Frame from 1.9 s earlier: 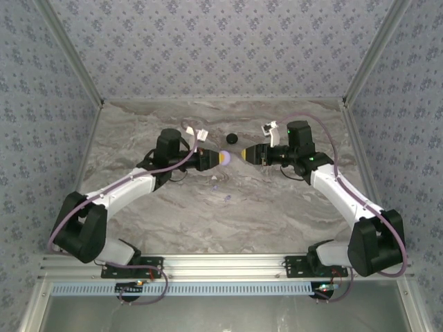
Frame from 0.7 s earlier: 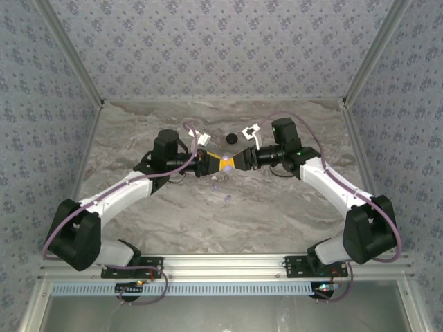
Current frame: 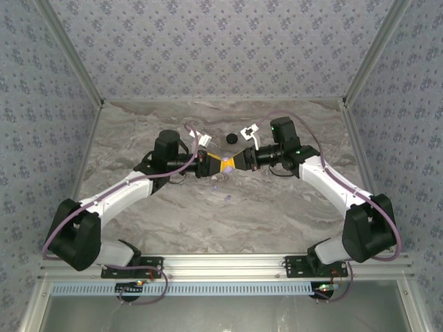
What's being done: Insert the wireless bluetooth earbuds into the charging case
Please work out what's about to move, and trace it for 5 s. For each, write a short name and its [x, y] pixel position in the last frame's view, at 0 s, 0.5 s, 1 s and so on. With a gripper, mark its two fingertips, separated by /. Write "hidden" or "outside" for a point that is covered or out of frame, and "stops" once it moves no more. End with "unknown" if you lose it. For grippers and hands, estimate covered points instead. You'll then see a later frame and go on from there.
robot's left gripper: [224, 162]/[226, 165] [220, 159]/[226, 164] [221, 164]/[227, 168] [223, 162]/[227, 166] [225, 164]/[227, 166] [224, 162]/[226, 164] [224, 163]/[226, 166] [228, 165]/[229, 169] [228, 167]/[229, 170] stops
robot's right gripper: [228, 163]/[230, 161] [230, 160]/[232, 159] [230, 156]/[231, 155] [228, 158]/[230, 157] [228, 158]/[230, 157] [232, 159]/[237, 156] [233, 165]/[240, 161] [233, 166]/[239, 162] [234, 164]/[241, 160] [236, 161]/[244, 157] [233, 165]/[241, 161]

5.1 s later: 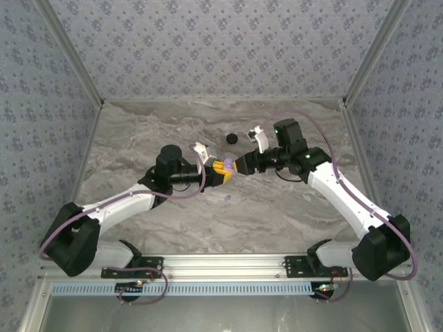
purple charging case: [229, 165] [224, 164] [218, 162] [214, 163] [212, 164] stops
robot's left gripper: [229, 170]/[230, 173] [224, 163]/[225, 165] [217, 165]/[219, 169] [213, 168]/[215, 172] stops
robot's right gripper: [233, 165]/[241, 161] [241, 158]/[251, 154] [243, 180]/[254, 179] [232, 197]/[241, 197] [225, 194]/[233, 194] [227, 196]/[231, 196] [239, 192]/[242, 192] [243, 190]/[251, 188] [239, 189]/[249, 189] [243, 188]/[251, 188] [243, 188]/[249, 189]

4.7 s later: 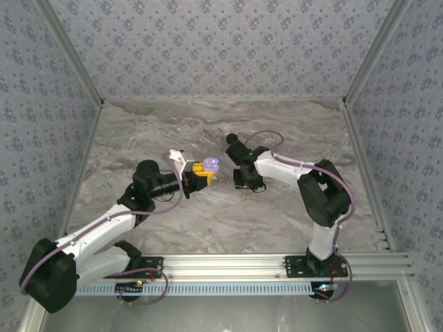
purple charging case: [210, 165] [211, 165] [211, 165] [215, 166] [219, 165] [219, 164] stops
purple earbud: hidden hidden hidden hidden hidden hidden [234, 156] [231, 156] [226, 156] [223, 156] [222, 158]
robot's left gripper: [210, 169]/[213, 173] [210, 169]/[213, 173] [210, 169]/[213, 173] [215, 171]/[217, 175] [219, 170]/[222, 173] [219, 167]/[222, 170] [219, 167]/[221, 170] [221, 168]/[224, 170] [221, 165]/[224, 168] stops
robot's right gripper: [242, 186]/[249, 186] [243, 189]/[249, 189] [244, 189]/[248, 189] [249, 188]/[252, 188] [246, 175]/[249, 176] [242, 164]/[245, 165] [236, 152]/[239, 153] [230, 147]/[233, 147] [225, 149]/[228, 149] [223, 150]/[226, 150] [222, 151]/[225, 151]

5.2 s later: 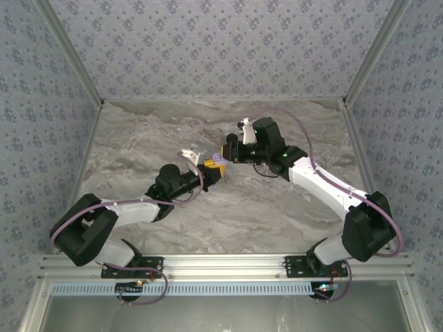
purple charging case: [219, 160] [219, 160] [217, 159] [214, 159] [211, 159] [204, 162] stops
purple earbud: [221, 158] [221, 159] [219, 159] [216, 159] [213, 158] [206, 162] stops
robot's left gripper: [220, 164]/[223, 166] [220, 163]/[223, 165] [219, 162]/[222, 164] [218, 163]/[221, 166] [211, 163]/[215, 166] [203, 166]/[207, 169] [200, 166]/[204, 169] stops
robot's right gripper: [221, 152]/[224, 152] [221, 152]/[224, 152] [221, 154]/[224, 154] [222, 156]/[230, 156] [236, 155]/[249, 156] [227, 179]/[238, 180] [213, 183]/[222, 184] [212, 186]/[220, 186] [215, 187]/[220, 187] [221, 186]/[225, 186] [237, 187]/[241, 186]

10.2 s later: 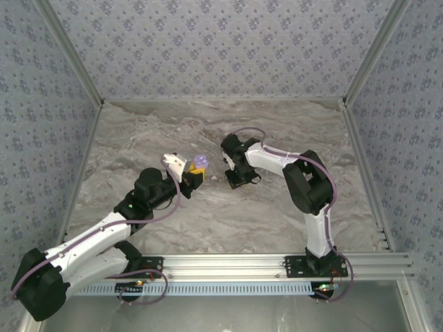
purple charging case: [201, 163] [204, 165] [209, 166] [214, 167] [216, 168] [218, 167] [219, 162] [218, 160] stops
purple earbud: [204, 163] [206, 166] [211, 167] [216, 167] [218, 168] [220, 167] [221, 162] [220, 160] stops
purple earbud: hidden hidden hidden [241, 173] [234, 164] [225, 157] [220, 155] [218, 155] stops
robot's left gripper: [200, 166]/[204, 170] [203, 170]/[207, 172] [209, 170]/[213, 172] [213, 171]/[217, 173] [216, 170]/[220, 173] [218, 171]/[222, 174] [219, 166]/[223, 168] [219, 163]/[223, 165] stops
robot's right gripper: [236, 186]/[240, 184] [243, 184]/[247, 184] [243, 179]/[247, 179] [239, 167]/[242, 168] [234, 159]/[237, 159] [224, 151]/[227, 151] [219, 148]/[223, 148] [218, 148]/[221, 147] stops

